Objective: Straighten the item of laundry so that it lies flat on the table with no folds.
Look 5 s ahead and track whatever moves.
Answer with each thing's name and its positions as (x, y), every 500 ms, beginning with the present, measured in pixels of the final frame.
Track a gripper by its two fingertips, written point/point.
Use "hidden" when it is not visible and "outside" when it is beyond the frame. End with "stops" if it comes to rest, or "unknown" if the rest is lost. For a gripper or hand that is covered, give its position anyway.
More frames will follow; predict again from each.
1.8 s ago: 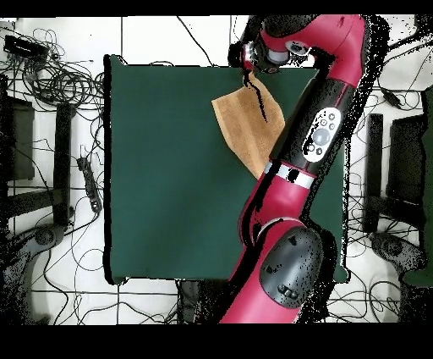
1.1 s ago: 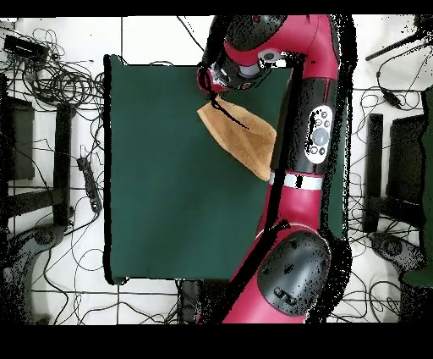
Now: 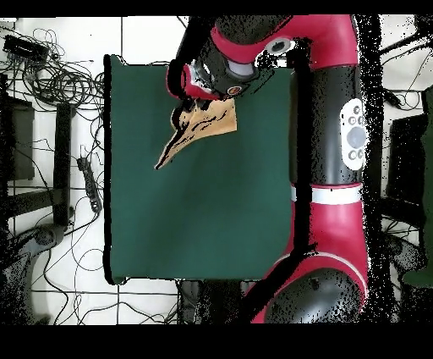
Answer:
tan towel: (201, 122) (196, 125) (198, 122) (205, 122) (199, 117) (199, 111) (213, 106) (217, 107) (213, 112) (232, 131) (201, 131)
gripper: (188, 111)/(188, 111) (181, 110)/(181, 110) (187, 101)/(187, 101) (198, 96)/(198, 96) (182, 88)/(182, 88) (185, 80)/(185, 80) (210, 76)/(210, 76) (212, 77)/(212, 77) (217, 94)/(217, 94) (218, 109)/(218, 109) (175, 113)/(175, 113)

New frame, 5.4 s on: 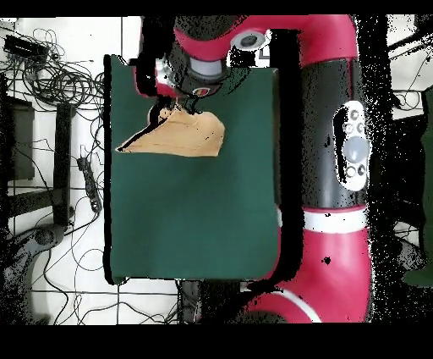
tan towel: (181, 133) (204, 113) (205, 110) (206, 109) (216, 109) (235, 109) (251, 109) (228, 117) (230, 112) (225, 111) (240, 107)
gripper: (172, 106)/(172, 106) (201, 88)/(201, 88) (212, 84)/(212, 84) (212, 78)/(212, 78) (214, 74)/(214, 74) (247, 82)/(247, 82) (259, 83)/(259, 83) (235, 87)/(235, 87) (231, 85)/(231, 85) (231, 85)/(231, 85) (246, 75)/(246, 75)

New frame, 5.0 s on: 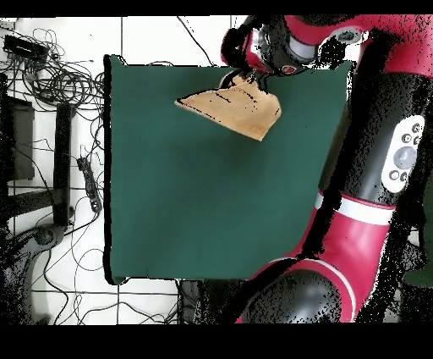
tan towel: (240, 107) (248, 101) (246, 102) (243, 103) (239, 109) (235, 120) (233, 129) (231, 137) (232, 144) (233, 148) (235, 150)
gripper: (246, 75)/(246, 75) (250, 73)/(250, 73) (242, 72)/(242, 72) (233, 74)/(233, 74) (214, 105)/(214, 105) (204, 129)/(204, 129) (206, 147)/(206, 147) (210, 168)/(210, 168) (217, 185)/(217, 185) (231, 186)/(231, 186) (242, 191)/(242, 191)

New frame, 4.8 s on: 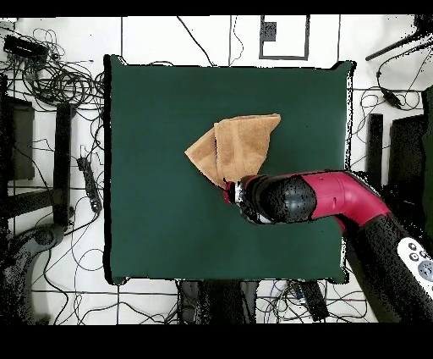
tan towel: (234, 150) (235, 151) (237, 152) (246, 157) (251, 160) (251, 160) (251, 156) (253, 152) (271, 160) (310, 182) (309, 184)
gripper: (238, 188)/(238, 188) (246, 192)/(246, 192) (259, 189)/(259, 189) (281, 190)/(281, 190) (294, 191)/(294, 191) (290, 190)/(290, 190) (283, 157)/(283, 157) (284, 147)/(284, 147) (327, 170)/(327, 170) (368, 204)/(368, 204) (349, 208)/(349, 208)

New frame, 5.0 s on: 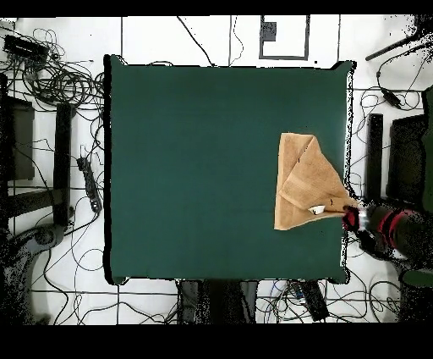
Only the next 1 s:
gripper: (349, 208)/(349, 208) (306, 189)/(306, 189) (286, 187)/(286, 187)

